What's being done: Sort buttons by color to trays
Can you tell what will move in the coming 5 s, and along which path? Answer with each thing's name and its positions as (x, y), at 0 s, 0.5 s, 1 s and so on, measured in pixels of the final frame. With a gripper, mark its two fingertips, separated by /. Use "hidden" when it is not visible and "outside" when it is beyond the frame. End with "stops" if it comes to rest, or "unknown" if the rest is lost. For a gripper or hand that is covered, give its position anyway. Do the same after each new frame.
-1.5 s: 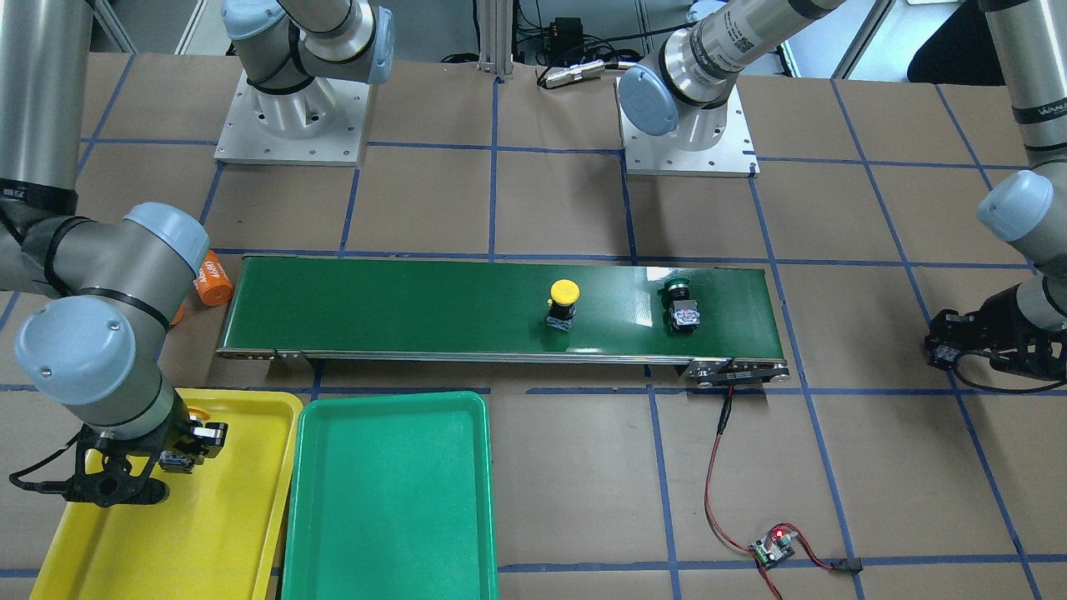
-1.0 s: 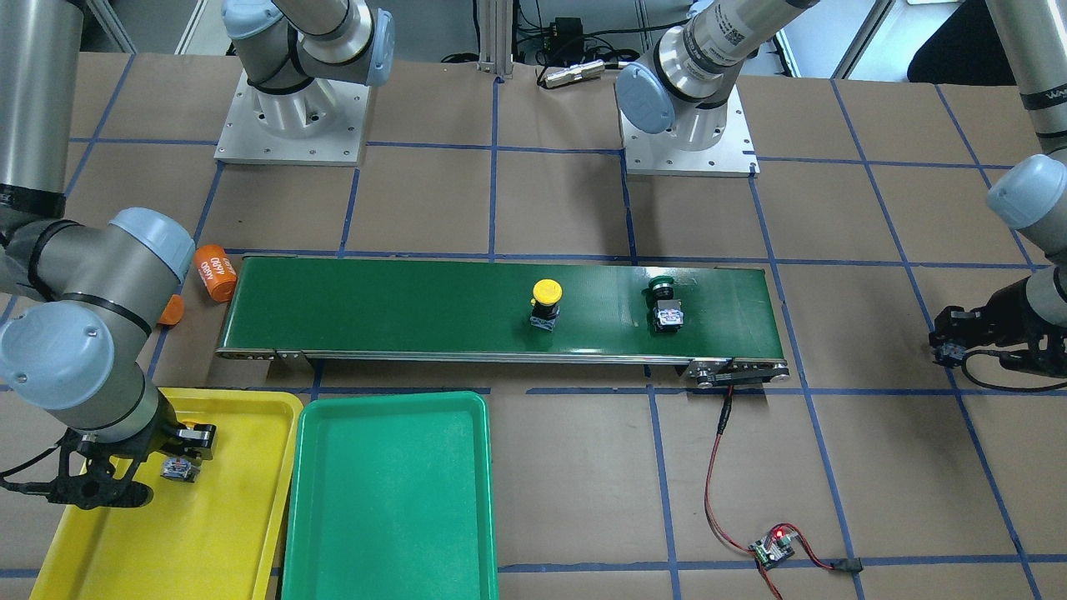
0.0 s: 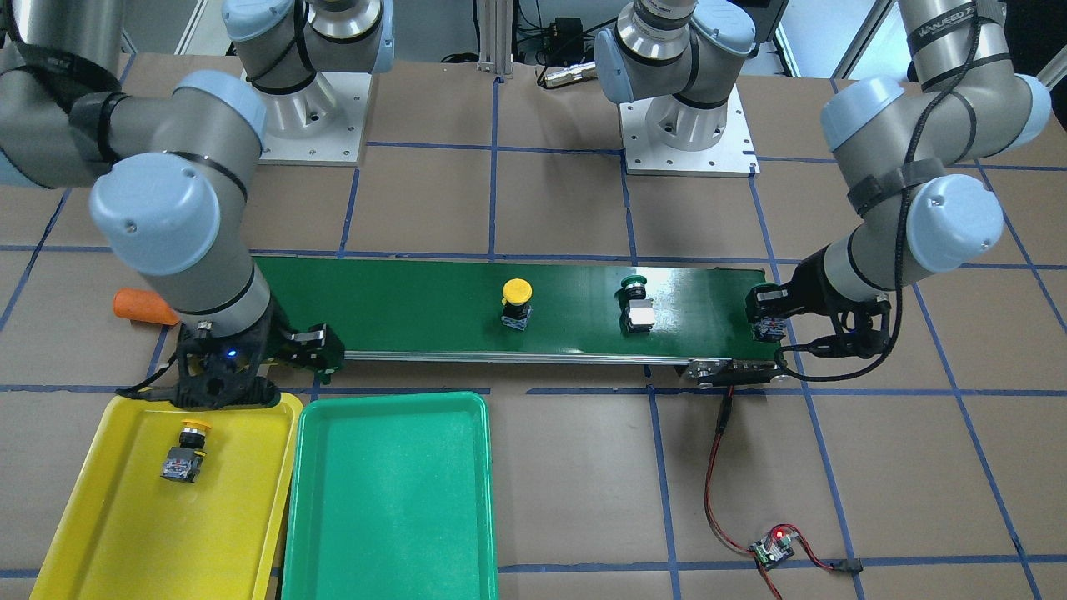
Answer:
yellow-capped push button: (517, 303) (502, 303) (488, 303) (473, 303) (455, 302) (429, 307) (359, 357) (274, 422) (207, 477) (197, 495) (197, 495)
green-capped push button: (637, 305) (622, 305) (608, 305) (594, 305) (581, 305) (566, 304) (552, 303) (537, 302) (524, 302) (510, 302) (495, 302)
green-capped push button: (767, 317) (749, 317) (731, 318) (714, 318) (699, 318) (685, 318) (672, 318) (657, 318) (643, 318) (628, 317) (615, 317)
robot's left gripper: (778, 314)/(753, 316) (751, 319)/(726, 321) (777, 313)/(729, 316) (844, 273)/(777, 273) (815, 240)/(740, 236) (802, 224)/(725, 221) (835, 226)/(759, 228) (816, 224)/(739, 225) stops
robot's right gripper: (318, 379)/(242, 382) (408, 315)/(338, 313) (469, 293)/(404, 287) (494, 290)/(431, 285) (488, 297)/(430, 291) (443, 311)/(417, 307) (384, 338)/(356, 334) (264, 426)/(231, 424) (224, 467)/(188, 465) (240, 438)/(160, 433) (286, 373)/(208, 372)

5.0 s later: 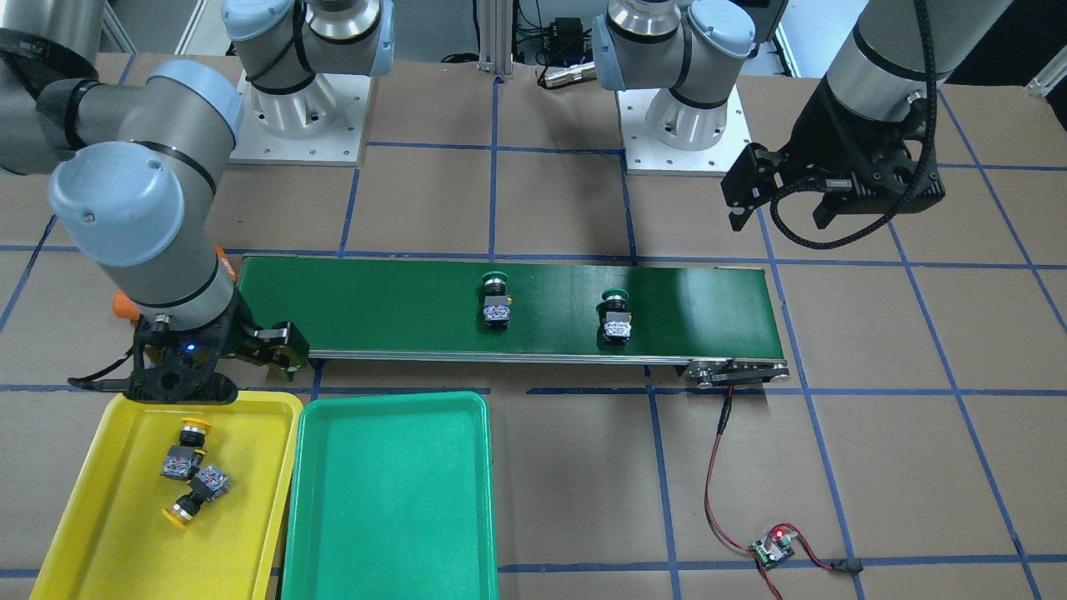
green-capped push button: (495, 302) (481, 302) (467, 302) (452, 303) (436, 305) (423, 309) (403, 313) (393, 353) (390, 414) (387, 467) (388, 467)
green-capped push button: (615, 317) (601, 317) (586, 317) (572, 317) (559, 317) (545, 317) (532, 316) (518, 315) (503, 315) (488, 315) (473, 315)
robot's right gripper: (284, 376)/(205, 374) (379, 315)/(308, 313) (442, 289)/(376, 286) (448, 297)/(385, 294) (459, 305)/(398, 303) (451, 312)/(400, 310) (428, 317)/(401, 316) (396, 377)/(365, 376) (394, 459)/(363, 458) (406, 454)/(343, 452) (415, 349)/(346, 344)

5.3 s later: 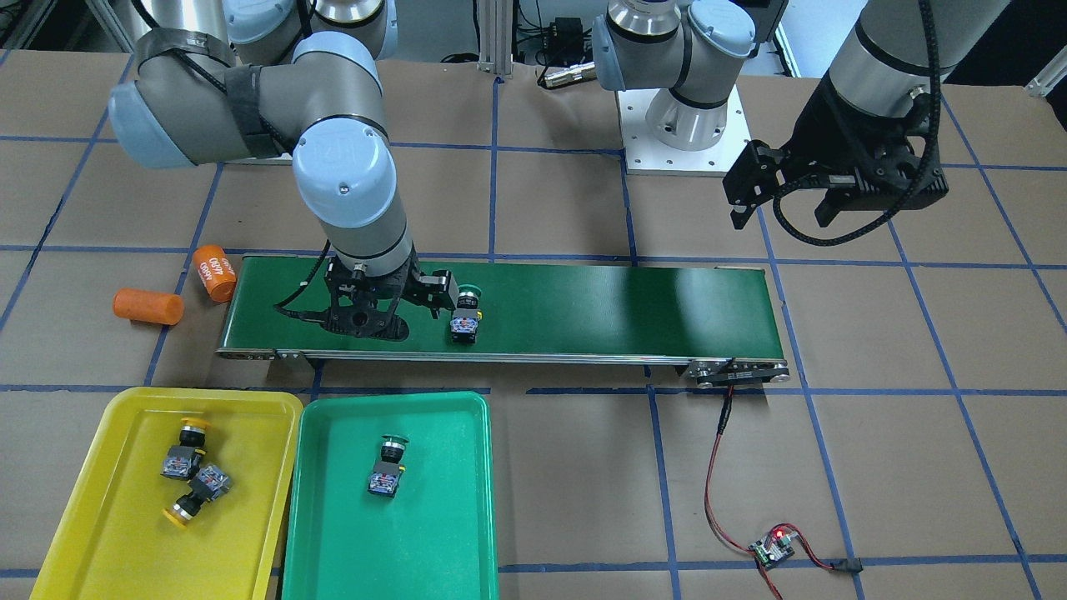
green-capped push button: (465, 315) (450, 317) (434, 319) (419, 322) (377, 403) (335, 487) (339, 491) stops
robot's left gripper: (814, 222)/(738, 223) (808, 236)/(735, 241) (795, 251)/(725, 259) (798, 276)/(727, 283) (814, 264)/(740, 272) (829, 255)/(753, 264) (838, 246)/(760, 255) (845, 239)/(767, 249) (846, 245)/(769, 255) (852, 240)/(775, 251) (879, 222)/(801, 234)
robot's right gripper: (431, 312)/(366, 304) (467, 309)/(407, 301) (463, 313)/(414, 307) (435, 333)/(408, 329) (364, 422)/(332, 419) (351, 477)/(319, 474) (365, 468)/(296, 462) (350, 381)/(272, 374) (333, 228)/(250, 220) (335, 180)/(254, 179) (301, 185)/(220, 180)

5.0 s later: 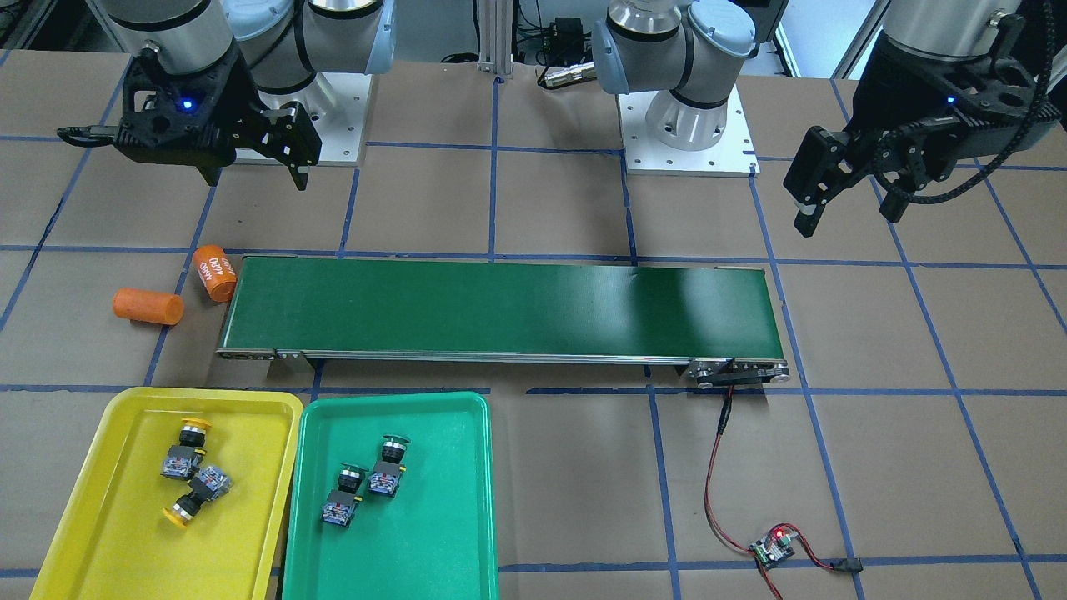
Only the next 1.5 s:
robot's left gripper: (879, 222)/(801, 234) (844, 221)/(771, 229) (847, 242)/(778, 252) (852, 250)/(787, 263)

